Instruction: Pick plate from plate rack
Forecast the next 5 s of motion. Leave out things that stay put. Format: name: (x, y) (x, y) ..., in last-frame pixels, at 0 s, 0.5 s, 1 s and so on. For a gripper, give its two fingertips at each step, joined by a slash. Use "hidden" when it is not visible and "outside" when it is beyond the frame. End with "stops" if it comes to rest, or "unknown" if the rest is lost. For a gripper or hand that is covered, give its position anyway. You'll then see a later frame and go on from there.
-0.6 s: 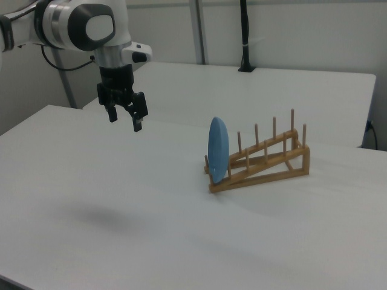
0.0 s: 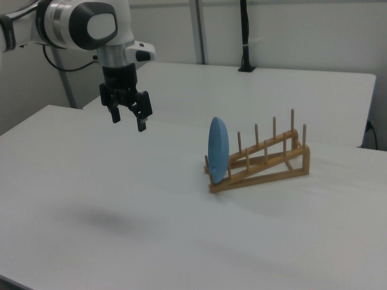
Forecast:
blue plate: (218, 150) (218, 150) (218, 150) (218, 150) (218, 150) (218, 150) (218, 150) (218, 148) (219, 140) (207, 131) (168, 118)
gripper: (141, 130)/(118, 122) (141, 130)/(118, 122) (142, 130)/(118, 122) (160, 117)/(136, 113) (190, 102)/(169, 107) (214, 110)/(198, 117) (223, 111)/(212, 119) (225, 122)/(221, 125) (225, 120)/(223, 122) (226, 100)/(225, 101) (203, 85)/(201, 86)

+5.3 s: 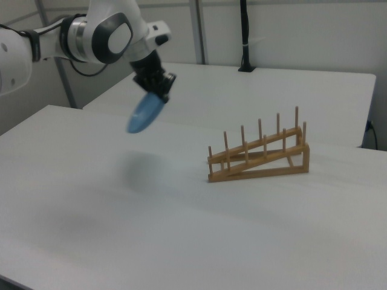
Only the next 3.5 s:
blue plate: (147, 111) (134, 146) (122, 181) (113, 206) (110, 213) stops
gripper: (163, 102)/(161, 102) (124, 157)/(122, 156) (131, 189)/(129, 188) (151, 204)/(133, 200) (159, 195)/(130, 189) (142, 165)/(116, 159) (136, 145)/(110, 141) unknown

